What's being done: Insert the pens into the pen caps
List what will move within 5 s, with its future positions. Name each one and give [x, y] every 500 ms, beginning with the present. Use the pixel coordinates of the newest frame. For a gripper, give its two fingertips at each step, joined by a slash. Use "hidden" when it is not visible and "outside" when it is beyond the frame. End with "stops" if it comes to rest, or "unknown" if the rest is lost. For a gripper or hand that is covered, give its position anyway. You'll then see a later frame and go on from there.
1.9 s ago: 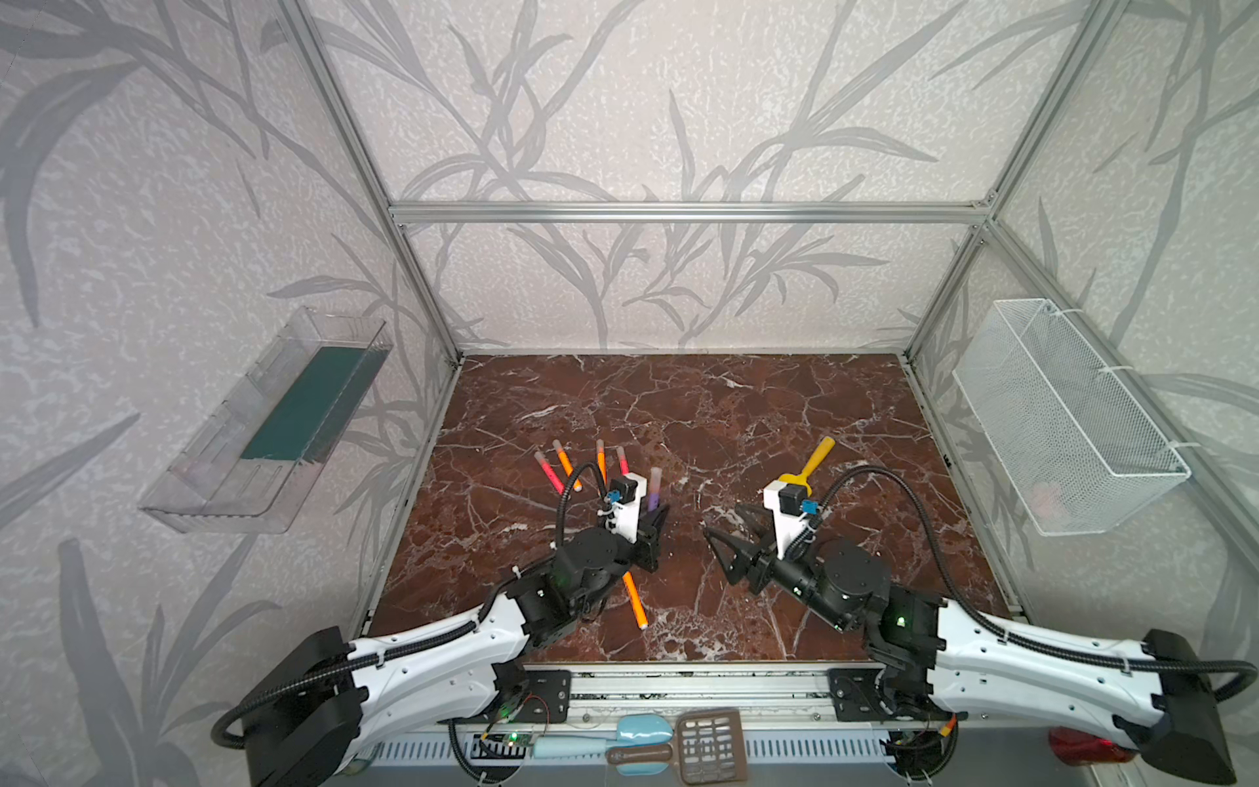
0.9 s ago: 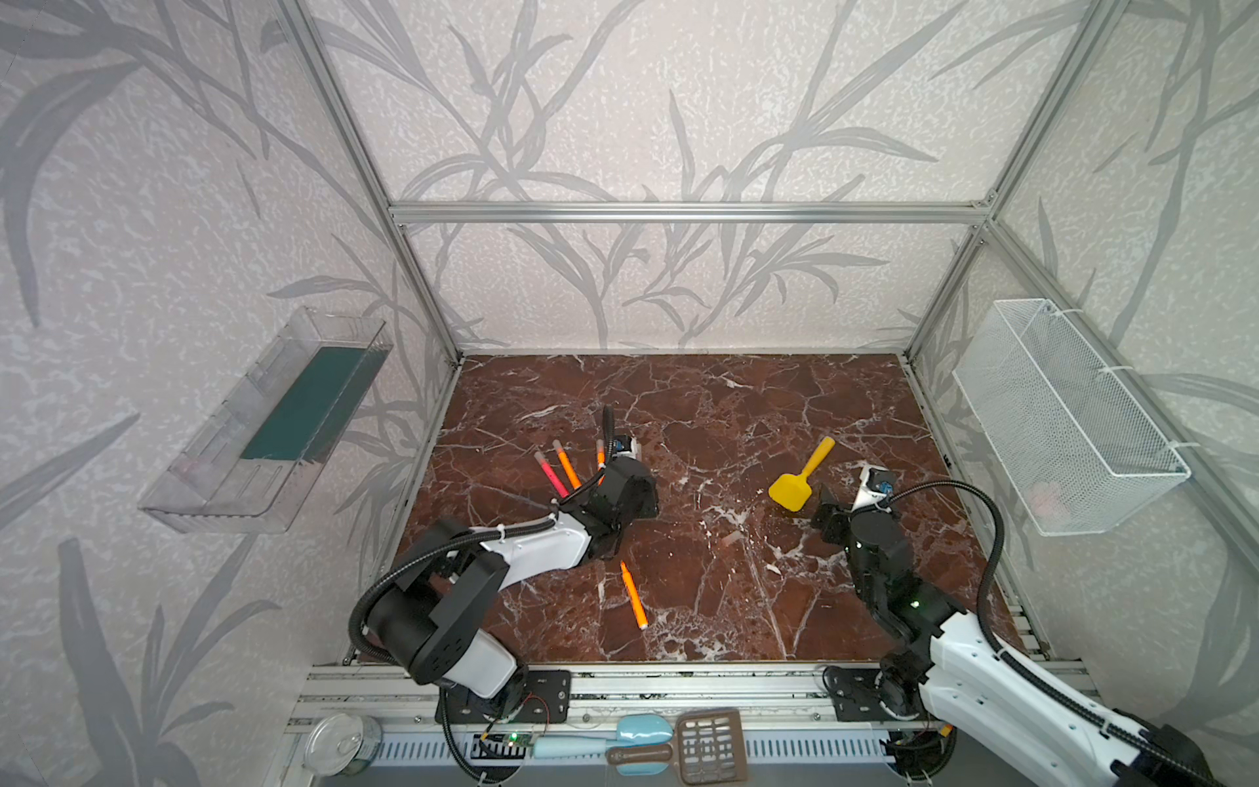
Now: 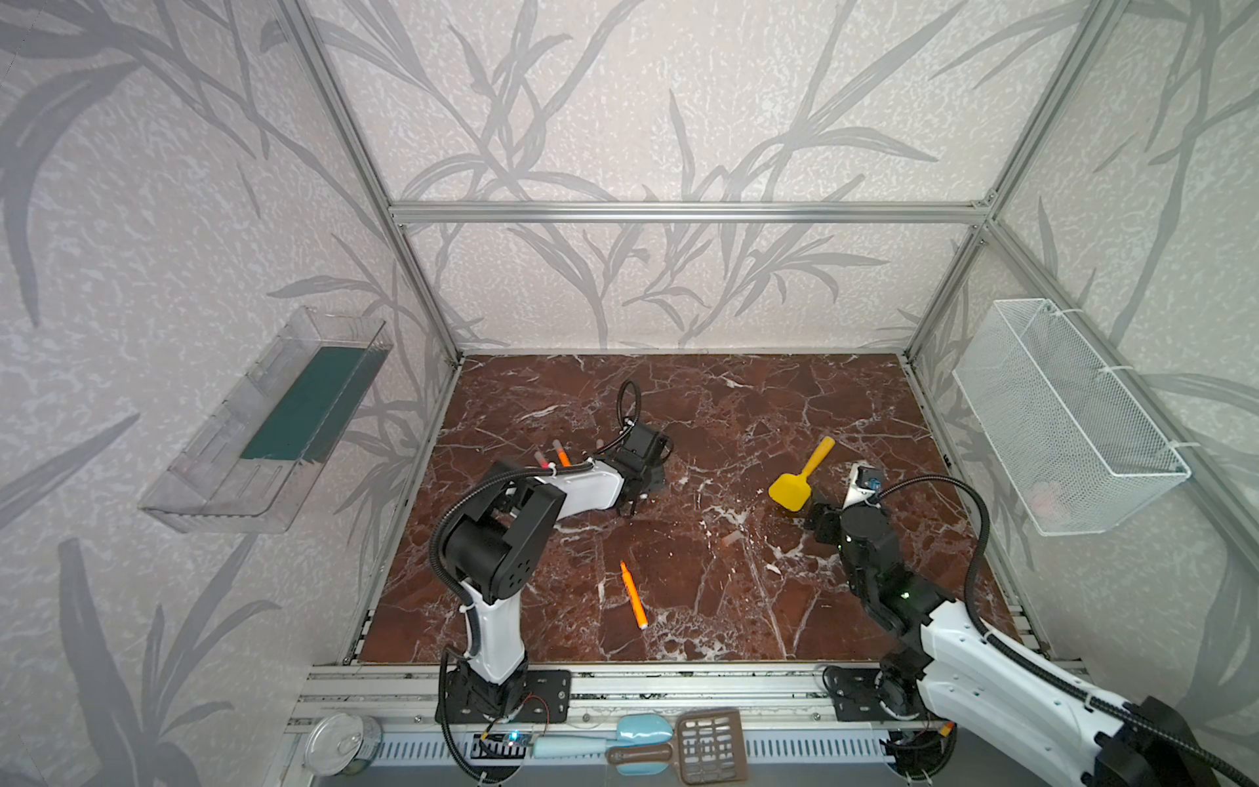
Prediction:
orange pen: [633, 594] [633, 594] [633, 594] hidden hidden hidden hidden hidden hidden hidden [704, 523]
left gripper: [635, 484]/[649, 486] [633, 482]/[653, 484] [629, 492]/[651, 496] [637, 536]/[660, 541] [644, 580]/[669, 586] [645, 598]/[670, 603] [643, 597]/[665, 601] [639, 596]/[657, 600] [654, 589]/[669, 593] [676, 548]/[691, 553] [695, 524]/[711, 531]
right gripper: [807, 521]/[818, 506] [807, 521]/[818, 506] [801, 517]/[812, 502] [797, 513]/[809, 498] [794, 509]/[806, 494] [793, 508]/[805, 492] [793, 508]/[805, 492] [793, 508]/[805, 492] [785, 509]/[796, 490] [760, 521]/[781, 505] [735, 537]/[762, 528]

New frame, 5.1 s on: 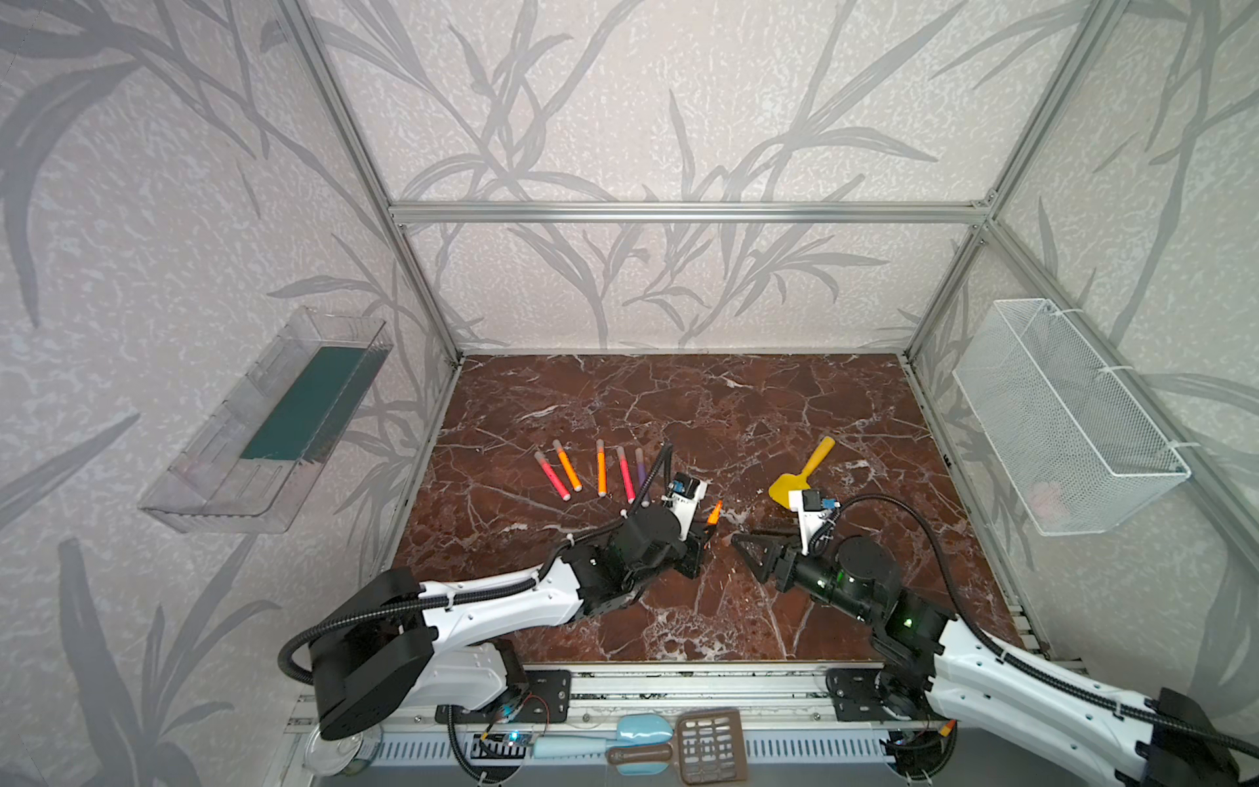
orange pen: [708, 527] [712, 534] [715, 540] [718, 545] [716, 543] [715, 542] [714, 541] [711, 540] [662, 529] [637, 529] [637, 531]
left gripper: [698, 527]/[714, 535] [703, 531]/[718, 539] [707, 534]/[723, 542] [710, 537]/[726, 545] [709, 538]/[725, 547] [709, 539]/[724, 548] [708, 539]/[724, 549] [704, 536]/[720, 546] [654, 531]/[671, 534] [629, 533]/[647, 535] [629, 535]/[647, 537]
right gripper: [732, 539]/[757, 531] [730, 532]/[752, 523] [729, 525]/[748, 516] [728, 520]/[744, 510] [729, 523]/[744, 511] [729, 525]/[745, 512] [728, 527]/[744, 514] [719, 522]/[735, 512] [727, 524]/[745, 518] [740, 555]/[753, 545] [728, 553]/[744, 544]

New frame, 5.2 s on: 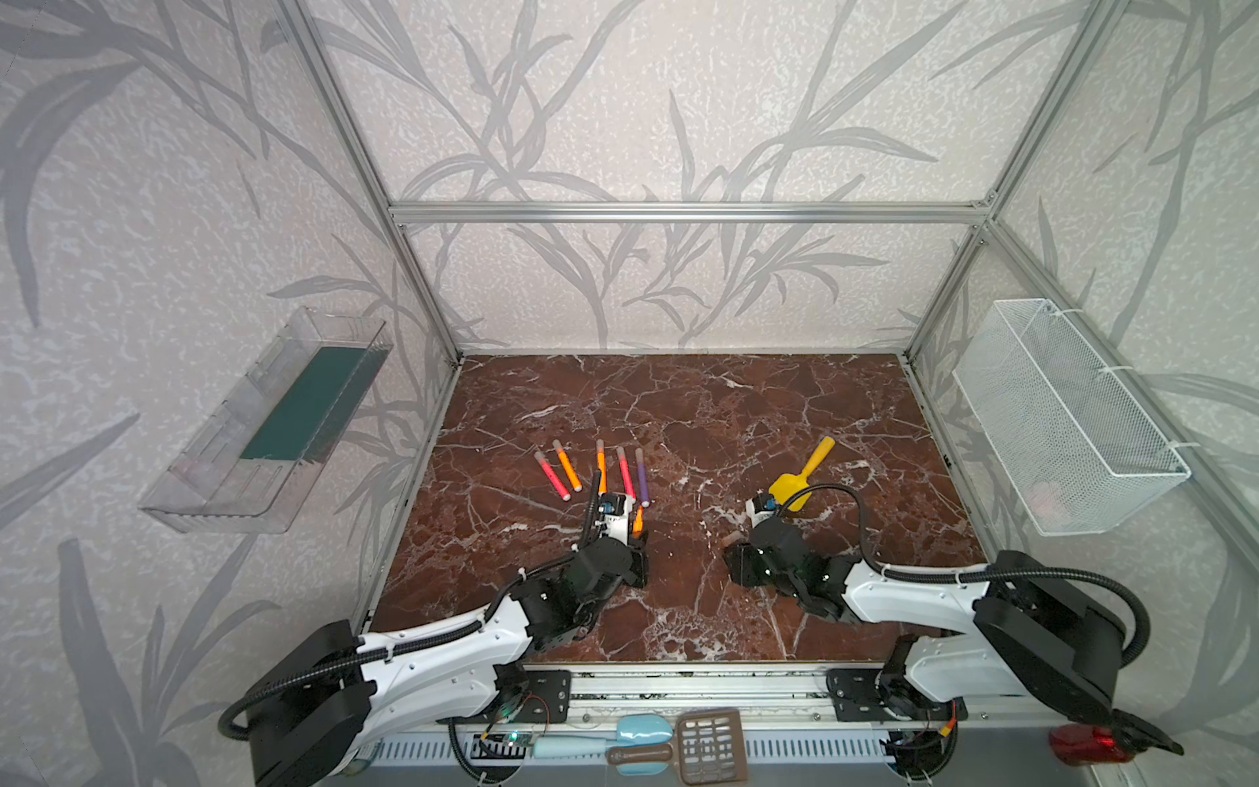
orange pen: [637, 531] [637, 531] [637, 531] [636, 531] [635, 531] [635, 531] [635, 531] [635, 531] [641, 532] [660, 539] [683, 545]
translucent pen cap: [732, 539] hidden hidden hidden hidden hidden hidden hidden hidden [730, 504] [719, 497]
left gripper: [629, 535]/[647, 537] [629, 535]/[647, 537] [629, 535]/[647, 537] [628, 535]/[646, 537] [627, 535]/[645, 537] [627, 535]/[645, 537] [627, 535]/[645, 537] [627, 535]/[645, 537] [633, 536]/[651, 538] [653, 540]/[670, 543] [680, 546]/[696, 551]
right gripper: [724, 553]/[740, 543] [711, 548]/[730, 540] [710, 547]/[728, 538] [702, 539]/[723, 532] [705, 538]/[724, 532] [710, 539]/[726, 533] [712, 539]/[726, 533] [712, 539]/[724, 533] [715, 530]/[725, 525] [726, 510]/[736, 504] [717, 504]/[726, 499]

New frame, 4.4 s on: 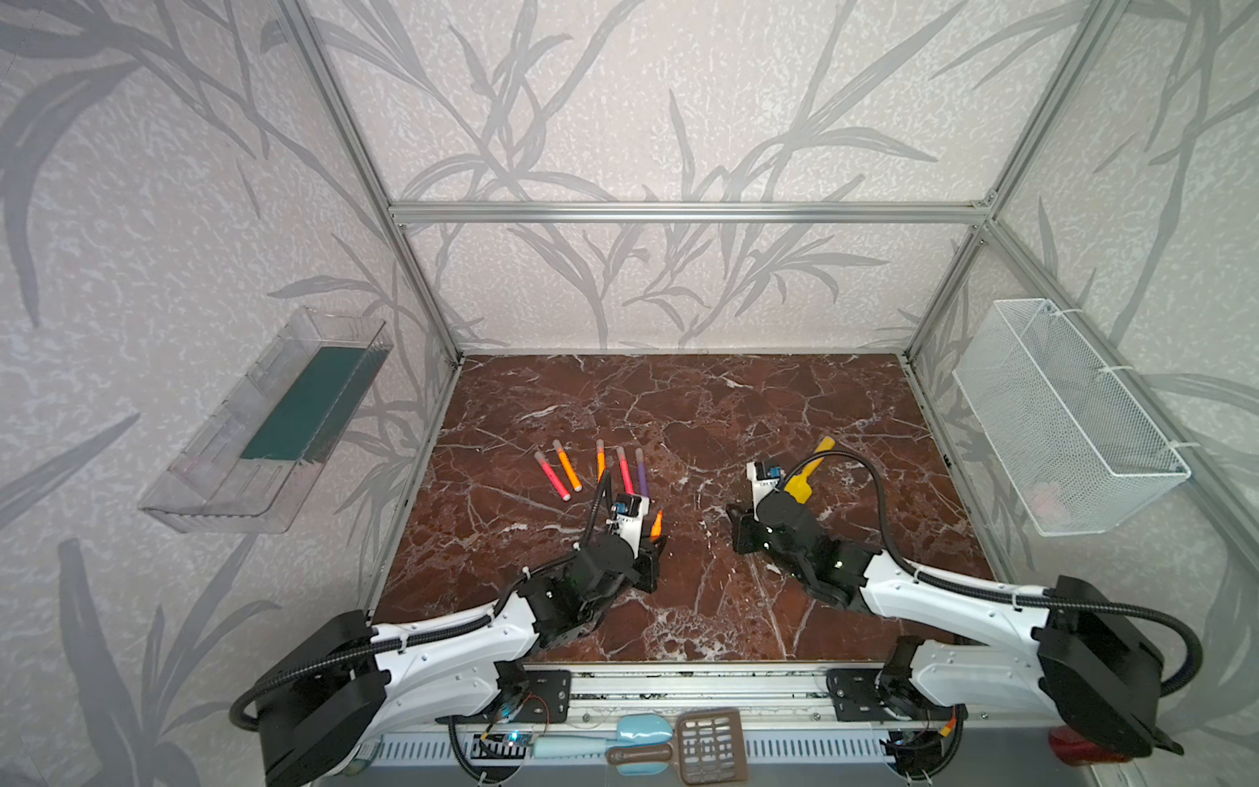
orange pen: [655, 537] [679, 544] [702, 551] [702, 547] [702, 545] [704, 545] [698, 545] [694, 546] [694, 545] [692, 541] [690, 527]
translucent pen cap: [732, 506] [721, 499] [710, 492] [713, 500] [714, 502] [713, 503] [706, 506] [702, 509] [702, 508] [702, 506] [698, 494]
left gripper: [647, 539]/[665, 541] [675, 545]/[690, 549] [702, 551]/[716, 557] [702, 547]/[716, 553] [702, 545]/[716, 551] [704, 545]/[717, 551] [700, 544]/[713, 550] [696, 541]/[710, 547] [696, 538]/[710, 544] [694, 533]/[708, 541] [692, 521]/[706, 527]
right gripper: [728, 512]/[738, 506] [719, 506]/[728, 500] [710, 500]/[718, 494] [712, 507]/[719, 501] [712, 508]/[720, 502] [709, 509]/[717, 502] [702, 511]/[710, 504] [700, 513]/[707, 507] [700, 512]/[708, 506] [698, 510]/[706, 504] [708, 525]/[724, 514]

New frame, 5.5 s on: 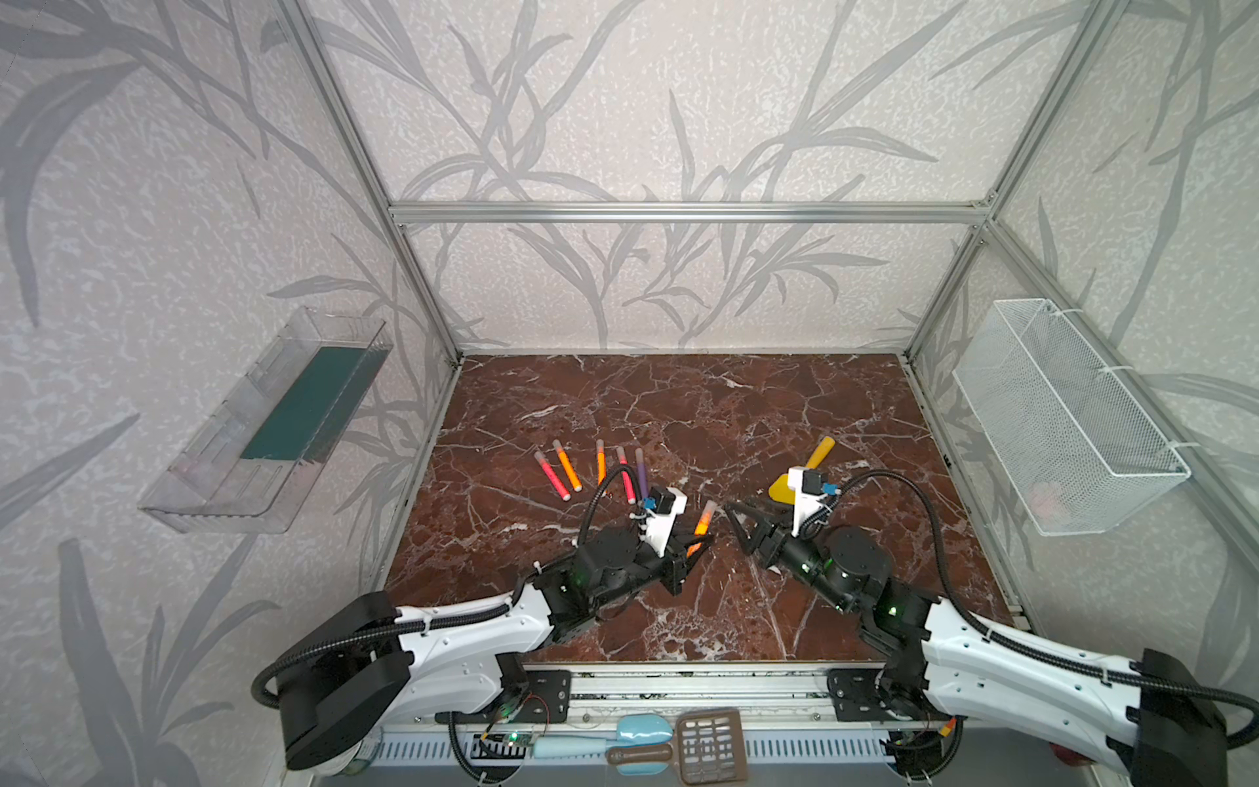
orange pen: [696, 541] [701, 542] [702, 542] [702, 541] [700, 534] [699, 526] [699, 525] [700, 533] [690, 502] hidden hidden
translucent pen cap: [710, 510] [712, 515] [713, 516] [714, 514] [713, 510] hidden hidden hidden [702, 474] hidden hidden
red spray bottle: [1108, 742] [1108, 742] [1108, 742] [1108, 742] [1108, 742] [1108, 742] [1108, 742] [1108, 742] [1084, 718] [1013, 645] [942, 573]
left gripper: [698, 537]/[712, 543] [700, 540]/[715, 546] [700, 540]/[716, 547] [700, 539]/[716, 546] [697, 532]/[713, 538] [694, 523]/[710, 530] [693, 521]/[710, 529] [694, 531]/[710, 537] [687, 497]/[706, 500] [682, 497]/[699, 500] [677, 496]/[692, 500]
right gripper: [722, 508]/[740, 498] [711, 517]/[719, 502] [706, 520]/[708, 501] [705, 517]/[707, 500] [705, 511]/[710, 495] [707, 503]/[713, 487] [708, 502]/[714, 486] [710, 513]/[714, 491] [727, 530]/[754, 512] [771, 530]/[791, 509] [814, 531]/[828, 506]

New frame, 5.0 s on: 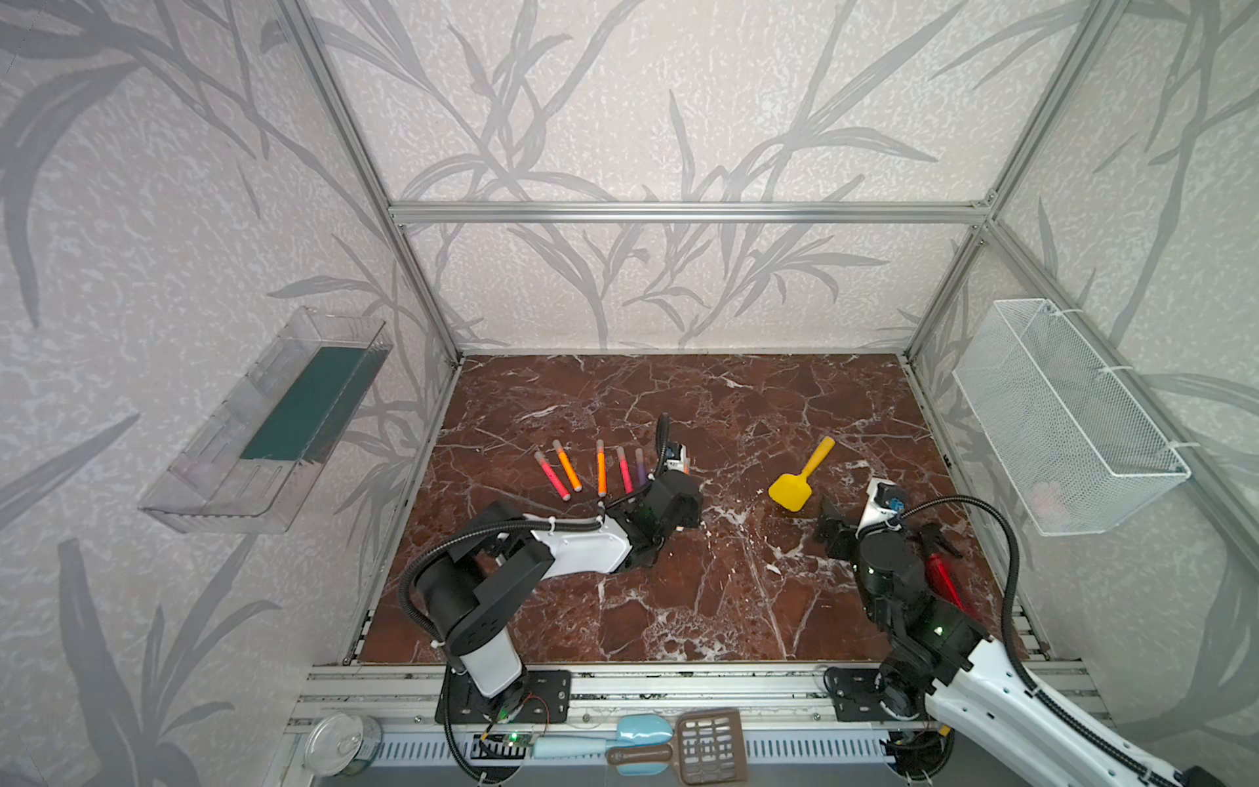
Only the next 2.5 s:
left gripper: [677, 496]/[692, 500] [672, 491]/[688, 494] [666, 481]/[683, 483] [649, 445]/[673, 449] [499, 482]/[528, 484] [474, 500]/[502, 500]
right gripper: [814, 531]/[828, 506] [805, 525]/[814, 497] [797, 520]/[803, 491] [799, 523]/[807, 496] [813, 492]/[829, 480] [793, 492]/[807, 480]

